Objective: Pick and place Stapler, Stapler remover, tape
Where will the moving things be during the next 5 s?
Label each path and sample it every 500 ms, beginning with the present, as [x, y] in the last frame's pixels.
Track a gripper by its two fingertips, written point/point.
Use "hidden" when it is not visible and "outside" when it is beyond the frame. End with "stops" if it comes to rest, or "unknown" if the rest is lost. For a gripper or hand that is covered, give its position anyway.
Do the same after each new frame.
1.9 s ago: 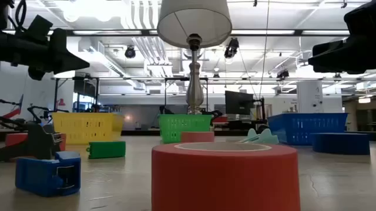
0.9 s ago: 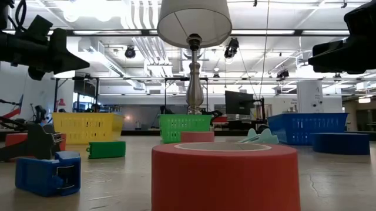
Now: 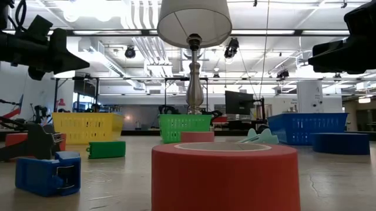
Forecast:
robot's left gripper: [86, 67]/[86, 67] [86, 67]/[86, 67] [86, 67]/[86, 67] [86, 67]/[86, 67] [86, 67]/[86, 67] [86, 67]/[86, 67] [90, 50]/[90, 50] [98, 38]/[92, 30] [126, 37]/[116, 26] [130, 110]/[126, 102] [114, 137]/[114, 130]
robot's right gripper: [310, 63]/[310, 63] [310, 63]/[310, 63] [310, 63]/[310, 63] [310, 63]/[310, 63] [310, 62]/[310, 62] [308, 61]/[308, 61] [296, 31]/[296, 31] [296, 19]/[292, 23] [296, 14]/[293, 18] [296, 17]/[292, 20] [296, 18]/[292, 19]

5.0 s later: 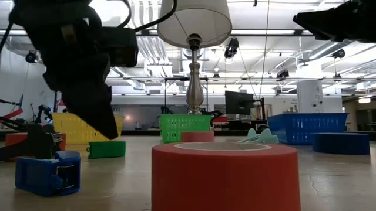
small green stapler: [107, 149] [107, 148] [112, 149] [116, 148] [121, 147] [125, 149] [125, 149] [130, 147] [102, 116] [92, 109] hidden
robot's left gripper: [114, 137]/[114, 130] [116, 140]/[118, 136] [117, 154]/[119, 152] [121, 153]/[121, 153] [136, 137]/[136, 137] [135, 132]/[136, 131] [122, 146]/[120, 148] [131, 147]/[131, 148] [95, 86]/[96, 87] [91, 116]/[92, 117] [96, 123]/[98, 125]

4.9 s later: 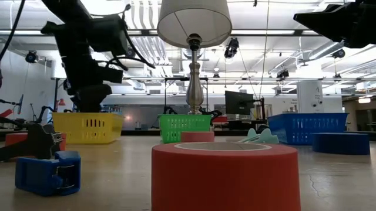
small blue stapler: [48, 174] [48, 174] [48, 174] [48, 174] [48, 174] [48, 174] [55, 173] [113, 142] [121, 87] hidden hidden
robot's left gripper: [94, 124]/[96, 125] [98, 122]/[101, 125] [142, 86]/[144, 85] [148, 47]/[142, 36] [149, 49]/[135, 28] [98, 123]/[57, 114] [82, 164]/[37, 175] [104, 157]/[95, 161] [126, 77]/[126, 78] [85, 112]/[86, 114] [88, 127]/[89, 129]
robot's right gripper: [295, 19]/[293, 18] [295, 18]/[293, 19] [290, 11]/[286, 17] [286, 60]/[279, 63] [277, 81]/[269, 81] [269, 81]/[259, 80] [267, 73]/[257, 72] stops

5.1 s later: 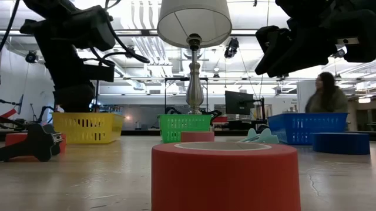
robot's left gripper: [89, 127]/[89, 129] [90, 125]/[91, 129] [129, 91]/[132, 91] [142, 84]/[145, 83] stops
robot's right gripper: [268, 75]/[258, 73] [268, 75]/[258, 73] [272, 72]/[261, 73] [339, 54]/[317, 64] outside/[370, 101] outside outside outside outside outside outside

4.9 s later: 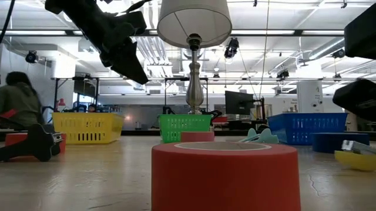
yellow staple remover: [362, 157] [365, 158] [367, 158] [342, 145] [292, 120] [259, 108] [226, 96] [199, 88] [182, 87] [157, 85] [132, 94]
robot's left gripper: [144, 83]/[146, 82] [144, 83]/[146, 82] [144, 83]/[146, 82] [144, 83]/[146, 82] [171, 67]/[171, 60] [191, 96]/[194, 94] [197, 87]/[199, 84] [197, 87]/[198, 86] [187, 93]/[189, 92] [147, 71]/[149, 71] [123, 97]/[126, 98]
robot's right gripper: outside outside outside/[374, 165] outside [261, 117]/[258, 115] [203, 85]/[203, 85] [204, 89]/[203, 88] [204, 89]/[203, 87] [206, 84]/[203, 81] [237, 66]/[233, 67] [241, 80]/[237, 80]

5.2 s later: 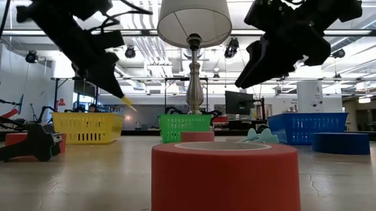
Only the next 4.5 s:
yellow staple remover: [126, 101] [110, 112] hidden hidden hidden hidden hidden hidden hidden hidden
robot's left gripper: [119, 94]/[121, 95] [102, 107]/[103, 108] [100, 118]/[101, 119] [106, 124]/[108, 127] [113, 119]/[116, 123] [137, 88]/[141, 88] [161, 84]/[164, 80] [162, 96]/[164, 93] stops
robot's right gripper: [241, 87]/[237, 85] [241, 90]/[237, 88] [241, 90]/[237, 88] [241, 89]/[237, 88] [241, 90]/[237, 88] [244, 89]/[238, 88] [265, 84]/[252, 90] [253, 128]/[241, 126] [258, 143]/[248, 139] [252, 138]/[250, 137]

